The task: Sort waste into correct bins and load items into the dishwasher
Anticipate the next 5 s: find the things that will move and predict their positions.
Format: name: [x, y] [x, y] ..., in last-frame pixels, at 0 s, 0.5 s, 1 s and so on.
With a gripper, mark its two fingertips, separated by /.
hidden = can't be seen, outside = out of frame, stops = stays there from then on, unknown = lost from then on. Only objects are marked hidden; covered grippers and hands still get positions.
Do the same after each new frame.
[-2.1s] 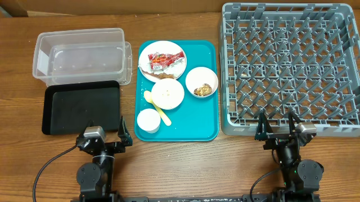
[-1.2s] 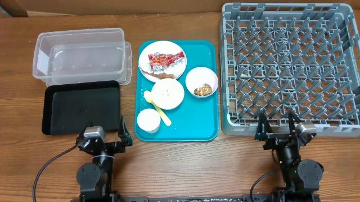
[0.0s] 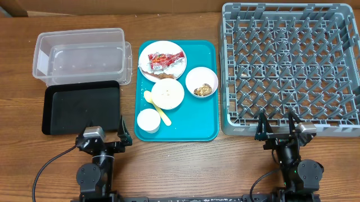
red wrapper: [166, 60] [166, 60] [166, 60] [166, 60] [166, 60] [168, 59] [173, 46] [155, 22] [87, 26] [97, 59] [97, 59]
crumpled white napkin: [163, 64] [163, 64] [163, 64] [163, 64] [163, 64] [164, 63] [167, 57] [151, 44] [93, 47] [105, 57] [105, 57]
robot's left gripper: [93, 120]/[121, 117] [91, 120]/[120, 116] [83, 104]/[117, 104] [100, 25]/[134, 29] [147, 47]/[171, 55] [157, 58]/[176, 70] [168, 61]/[168, 62] [156, 24]/[156, 24] [86, 43]/[91, 41] [79, 47]/[105, 38] [118, 33]/[148, 36]
robot's right gripper: [262, 113]/[290, 112] [258, 114]/[286, 109] [268, 109]/[303, 97] [270, 74]/[302, 72] [259, 79]/[287, 82] [257, 82]/[285, 86] stops

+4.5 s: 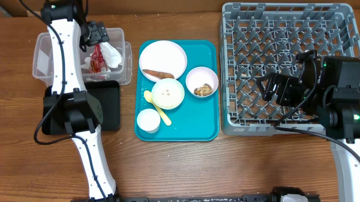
carrot: [159, 74] [159, 74] [159, 74] [160, 73] [161, 71] [165, 69] [162, 66] [148, 52] [109, 58] [100, 79] [90, 100]
robot's left gripper: [78, 49]/[104, 39] [114, 33]/[144, 34] [149, 49]/[170, 58] [150, 74]/[170, 71] [156, 69]/[172, 65] [158, 73]/[172, 70] [163, 69]/[167, 68] [146, 35]/[150, 35] [91, 58]/[97, 56] [68, 108]/[71, 105] [81, 122]/[86, 114]

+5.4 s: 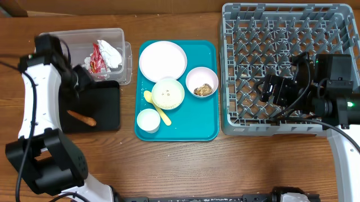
white cup: [148, 121] [148, 121] [158, 107] [181, 73] [186, 64] [198, 71] [244, 93] [258, 109] [256, 113] stops
robot's left gripper: [81, 96]/[95, 86] [124, 97]/[145, 97] [131, 115]/[144, 116] [176, 71]/[176, 71] [185, 66]/[185, 66] [190, 70]/[189, 66] [173, 76]/[180, 74] [147, 76]/[158, 76] [146, 76]/[157, 76] [180, 92]/[190, 101] [177, 102]/[184, 109]
robot's right gripper: [255, 87]/[281, 92] [255, 86]/[281, 91] [254, 86]/[280, 92] [235, 73]/[255, 72] [191, 72]/[203, 56] [188, 72]/[192, 63] [256, 80]/[270, 83] [256, 104]/[273, 109] [253, 81]/[278, 88] [242, 76]/[268, 80] [243, 76]/[269, 81]

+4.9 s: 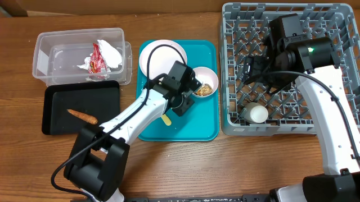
white bowl: [170, 93] [168, 94] [163, 92] [142, 77] [119, 90] [101, 99] [100, 94] [103, 87] [139, 74] [160, 93] [167, 100]
white rice: hidden hidden [160, 93] [141, 81] hidden hidden hidden [99, 110] stops
yellow spoon: [157, 108] [157, 108] [153, 112] stops
robot's left gripper: [177, 98]/[186, 107] [180, 104]/[182, 106] [177, 106]/[177, 106] [155, 77]/[155, 77] [102, 88]/[102, 88] [103, 93]/[103, 93] [91, 84]/[91, 84] [91, 83]/[91, 83] [145, 73]/[145, 73] [181, 107]/[181, 107] [178, 91]/[192, 102]

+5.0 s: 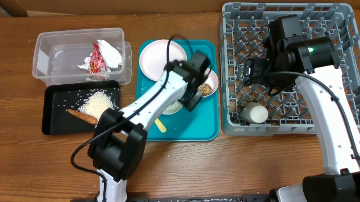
pink bowl: [201, 82] hidden hidden hidden [85, 65] [90, 93] [98, 88] [100, 90] [98, 88] [111, 78] [120, 71]
brown food piece: [203, 90] hidden hidden hidden [81, 70] hidden hidden hidden hidden hidden [103, 109]
robot's left gripper: [178, 91]/[192, 102] [193, 89]/[199, 103] [196, 92]/[196, 92] [191, 63]/[191, 63] [101, 62]/[101, 62] [97, 86]/[97, 86] [96, 84]/[96, 84] [95, 84]/[95, 84] [92, 80]/[92, 80] [94, 79]/[94, 79] [162, 61]/[163, 61]

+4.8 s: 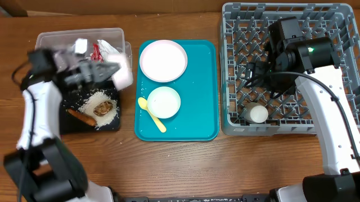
white bowl: [164, 102] [163, 102] [163, 103] [163, 103] [163, 103] [163, 103] [163, 103] [162, 104] [160, 108] [158, 111] [158, 111]
pink bowl: [120, 71] hidden hidden [191, 85] [191, 85] [191, 85] [191, 85] [191, 86] [192, 86] [192, 86] [234, 20]
yellow spoon: [152, 114] [151, 115] [151, 115] [151, 116] [151, 116] [151, 116] [151, 116] [149, 115] [146, 115] stops
robot's left gripper: [121, 65]/[121, 65] [197, 86]/[197, 86] [199, 93]/[201, 95] [195, 88]/[202, 97] [162, 61]/[175, 66] [153, 55]/[168, 60] [119, 49]/[143, 47] [93, 52]/[120, 44] stops
robot's right gripper: [247, 83]/[274, 87] [248, 83]/[275, 86] [248, 82]/[275, 86] [248, 82]/[275, 86] [248, 81]/[275, 84] [246, 78]/[273, 82] [192, 77]/[213, 79] [199, 85]/[210, 88] [202, 93]/[206, 94] [209, 92]/[209, 92] [275, 12]/[275, 12]

